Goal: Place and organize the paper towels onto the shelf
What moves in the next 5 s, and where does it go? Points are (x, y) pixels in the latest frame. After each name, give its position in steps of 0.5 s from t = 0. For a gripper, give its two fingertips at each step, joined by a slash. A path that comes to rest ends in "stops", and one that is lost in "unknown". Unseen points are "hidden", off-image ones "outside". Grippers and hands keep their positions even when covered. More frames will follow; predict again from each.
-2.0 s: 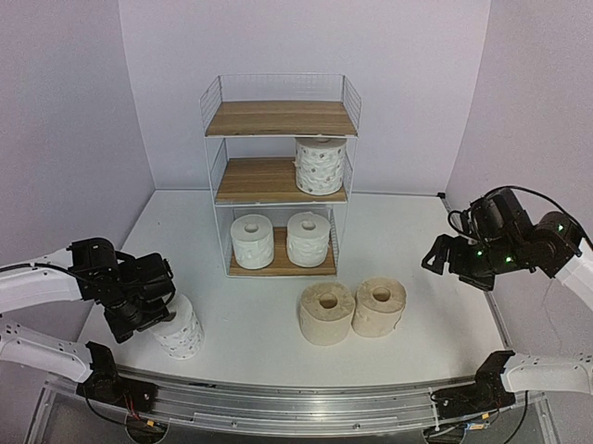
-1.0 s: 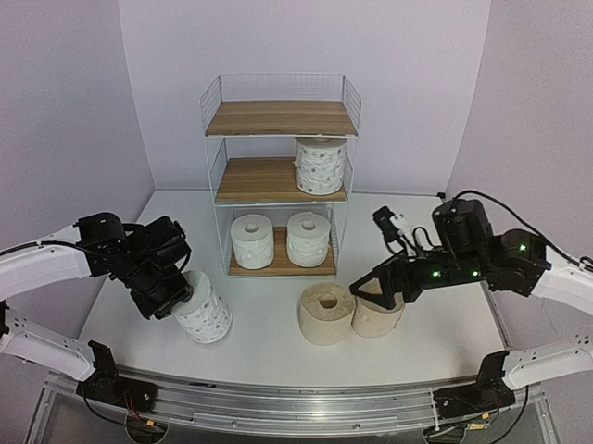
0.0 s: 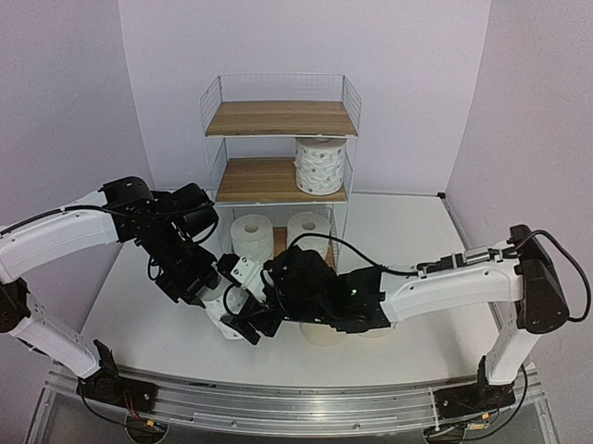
white dotted paper roll: (231, 302) (230, 303) (230, 303) (253, 281) (271, 238) (253, 193) (248, 187) (250, 176) (252, 170) (251, 166) (248, 164)
robot's left gripper: (206, 306)/(215, 296) (205, 309)/(214, 299) (205, 309)/(219, 294) (198, 299)/(232, 262) (158, 241)/(194, 212) (132, 236)/(166, 212) (131, 245)/(165, 224) (134, 245)/(168, 225) (134, 250)/(169, 230) (134, 254)/(168, 235) (134, 255)/(168, 236)
robot's right gripper: (224, 319)/(249, 280) (221, 313)/(243, 282) (228, 305)/(239, 291) (255, 292)/(269, 279) (270, 235)/(288, 224) (250, 194)/(269, 186) (241, 182)/(260, 174) (246, 176)/(264, 169) (250, 168)/(268, 164) (243, 165)/(263, 161) (237, 165)/(265, 160)

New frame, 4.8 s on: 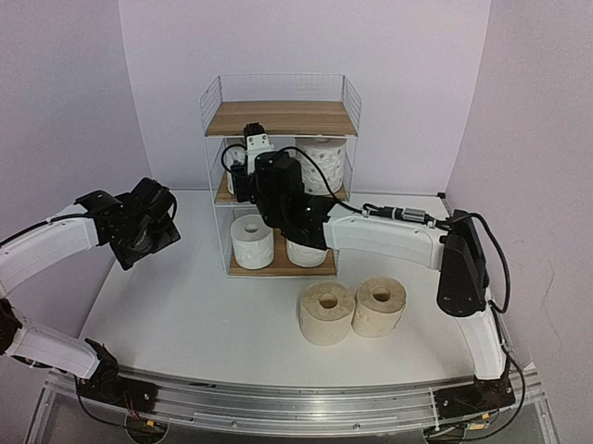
robot's left gripper: (134, 255)/(168, 235) (134, 255)/(168, 236) (133, 257)/(167, 238) (133, 258)/(167, 239) (135, 260)/(169, 241) (136, 259)/(170, 239) (134, 259)/(167, 238) (148, 268)/(180, 248) (175, 275)/(205, 256) (191, 279)/(220, 262) (206, 279)/(236, 269)
robot's right gripper: (238, 165)/(264, 160) (233, 165)/(265, 159) (227, 166)/(265, 159) (227, 166)/(264, 159) (226, 173)/(267, 164) (226, 180)/(267, 168) (235, 207)/(279, 190) (317, 274)/(360, 263) (392, 278)/(431, 283) (386, 293)/(417, 299) (385, 296)/(403, 300)

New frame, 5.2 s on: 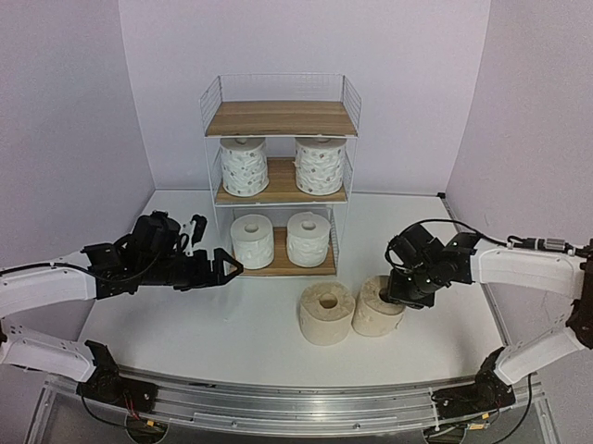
brown paper roll: (380, 306) (378, 306) (378, 297) (375, 293) (375, 290) (368, 291) (350, 259) (323, 146) (304, 85) (293, 86) (299, 87)
robot's left gripper: (212, 275)/(241, 269) (263, 282)/(290, 301) (318, 292)/(344, 322) (342, 283)/(368, 314) (348, 285)/(368, 306) (344, 287)/(362, 304) (323, 261)/(343, 276) (288, 151)/(313, 162) (271, 82)/(295, 86) (268, 89)/(286, 92) (280, 91)/(292, 94)
robot's right gripper: (389, 298)/(400, 301) (391, 296)/(402, 299) (391, 285)/(402, 289) (385, 279)/(395, 283) (385, 278)/(396, 281) (373, 266)/(410, 277) (420, 224)/(457, 242) (424, 226)/(463, 242) (420, 225)/(458, 241) stops

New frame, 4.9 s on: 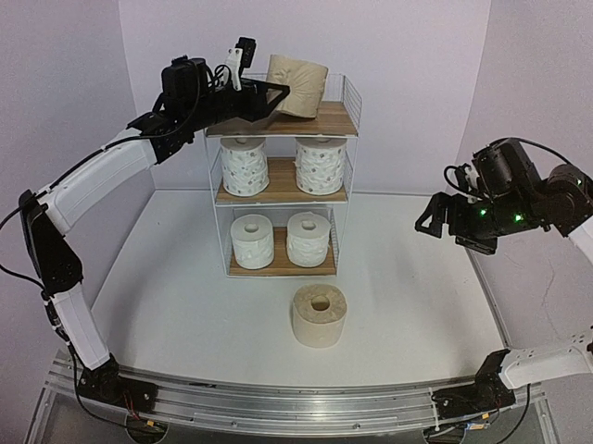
brown paper roll: (296, 86) (309, 93) (315, 94) (319, 94) stops
robot's left gripper: (274, 88)/(288, 91) (292, 99)/(302, 102) (298, 99)/(306, 103) (297, 100)/(311, 105) (295, 99)/(315, 108) (280, 98)/(302, 105) (275, 123)/(300, 138) (256, 271)/(282, 287) (233, 282)/(262, 294) (233, 283)/(263, 295) (239, 283)/(269, 297)
robot's right gripper: (417, 225)/(456, 239) (423, 223)/(461, 237) (422, 223)/(460, 237) (424, 225)/(461, 240) (424, 225)/(461, 240) (411, 231)/(449, 243) (372, 260)/(407, 269) (337, 296)/(371, 299) (322, 300)/(355, 302) (319, 295)/(352, 298) (325, 296)/(337, 298)

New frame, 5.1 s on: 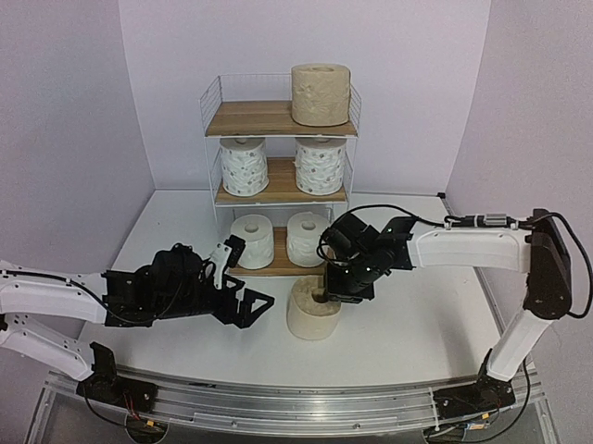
brown paper roll: (314, 307) (313, 311) (315, 317) (320, 318) (309, 286) (274, 201) (245, 86) (249, 72) (253, 82) (250, 86) (246, 89)
robot's left gripper: (243, 285)/(272, 301) (274, 297)/(301, 329) (291, 298)/(315, 334) (302, 309)/(314, 329) (295, 289)/(310, 308) (247, 185)/(271, 198) (230, 91)/(263, 94) (224, 74)/(256, 75) (237, 89)/(265, 90) (234, 87)/(261, 89) (231, 91)/(258, 93)
robot's right gripper: (326, 297)/(336, 298) (326, 297)/(335, 300) (329, 303)/(338, 305) (331, 301)/(344, 303) (330, 266)/(366, 276) (373, 246)/(409, 260) (373, 253)/(411, 265) (374, 261)/(412, 274) (376, 262)/(414, 274) (377, 267)/(415, 277) (382, 265)/(420, 275)

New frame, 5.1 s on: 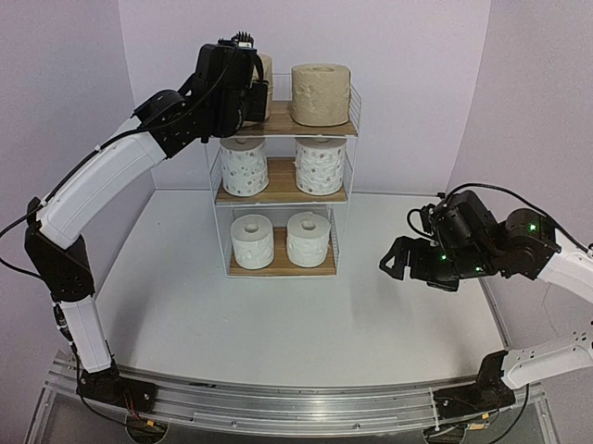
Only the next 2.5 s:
robot's left gripper: (229, 92)/(256, 94) (227, 93)/(255, 94) (223, 94)/(255, 95) (213, 99)/(255, 98) (211, 98)/(260, 94) (214, 110)/(261, 102)

